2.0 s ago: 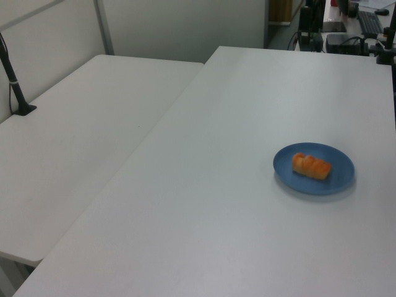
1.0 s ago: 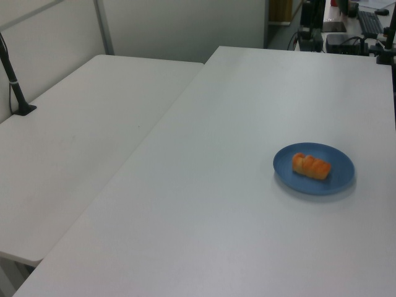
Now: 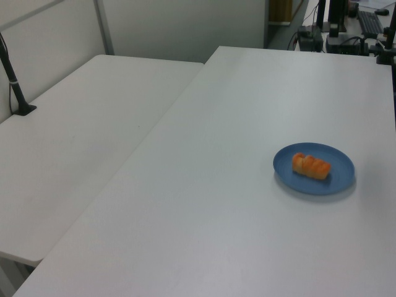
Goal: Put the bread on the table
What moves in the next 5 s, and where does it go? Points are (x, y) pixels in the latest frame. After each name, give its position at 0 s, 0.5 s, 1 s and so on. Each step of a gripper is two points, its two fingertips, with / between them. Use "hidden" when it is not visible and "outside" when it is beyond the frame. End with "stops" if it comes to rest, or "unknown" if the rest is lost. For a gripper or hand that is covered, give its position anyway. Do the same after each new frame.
golden bread roll: (311, 166) (311, 166) (311, 166) (311, 166) (311, 166) (311, 166) (311, 166) (311, 166) (312, 155) (316, 120) (319, 106)
gripper: (340, 24)/(333, 36) (323, 66)/(317, 81) (319, 104)/(312, 120) (317, 129)/(310, 147) (316, 146)/(308, 163) (317, 155)/(308, 172) (315, 162)/(310, 172) (313, 166)/(311, 169) (314, 158)/(313, 160) (321, 120)/(319, 122) (319, 103)/(319, 105)

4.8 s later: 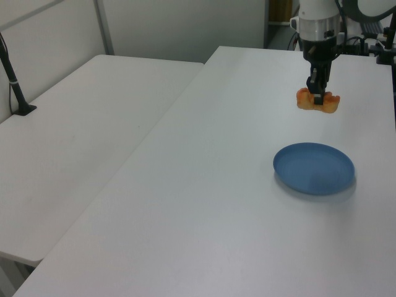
golden bread roll: (318, 101) (320, 118) (324, 155) (327, 184) (324, 200) (320, 228) (317, 251) (317, 249) stops
gripper: (320, 102)/(319, 103) (321, 117)/(321, 120) (325, 156)/(325, 159) (328, 184)/(328, 187) (326, 199)/(325, 202) (325, 234)/(325, 237) (319, 251)/(319, 256) (319, 244)/(318, 264) (319, 237)/(318, 267) (311, 227)/(309, 257) (286, 176)/(282, 202)

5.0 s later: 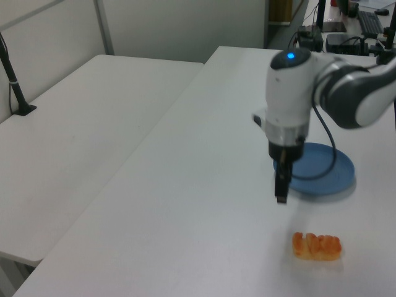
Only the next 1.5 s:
gripper: (287, 178)/(282, 203) (280, 112)/(276, 131) (303, 52)/(298, 64) (315, 41)/(308, 53)

